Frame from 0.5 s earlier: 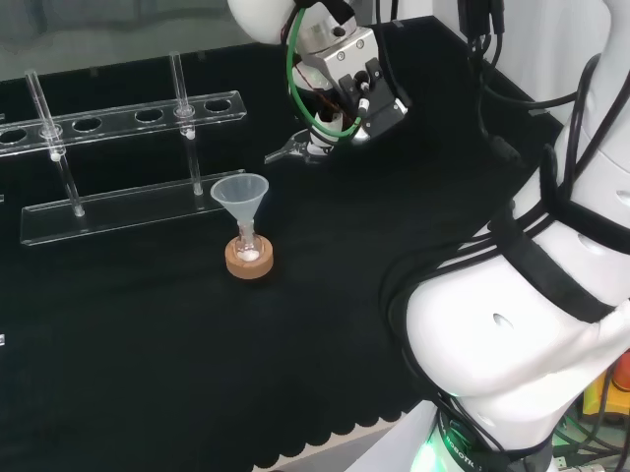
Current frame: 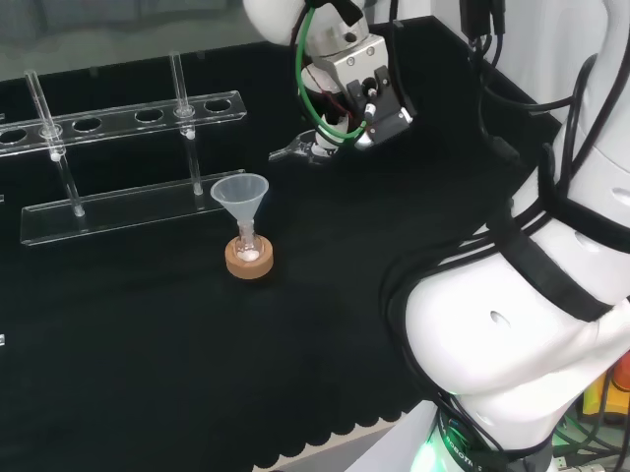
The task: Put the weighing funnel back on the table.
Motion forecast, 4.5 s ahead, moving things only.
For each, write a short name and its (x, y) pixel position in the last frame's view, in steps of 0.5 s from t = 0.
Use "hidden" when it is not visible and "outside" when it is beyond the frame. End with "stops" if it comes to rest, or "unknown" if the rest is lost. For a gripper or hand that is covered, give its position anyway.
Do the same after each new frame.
glass weighing funnel: (301, 147) (312, 155) (322, 163) (321, 172) (321, 182) (320, 191) (320, 194) stops
robot's hand: (322, 144) (332, 147) (341, 163) (340, 175) (337, 186) (335, 190) (336, 192) (337, 196) (339, 197) (334, 191)

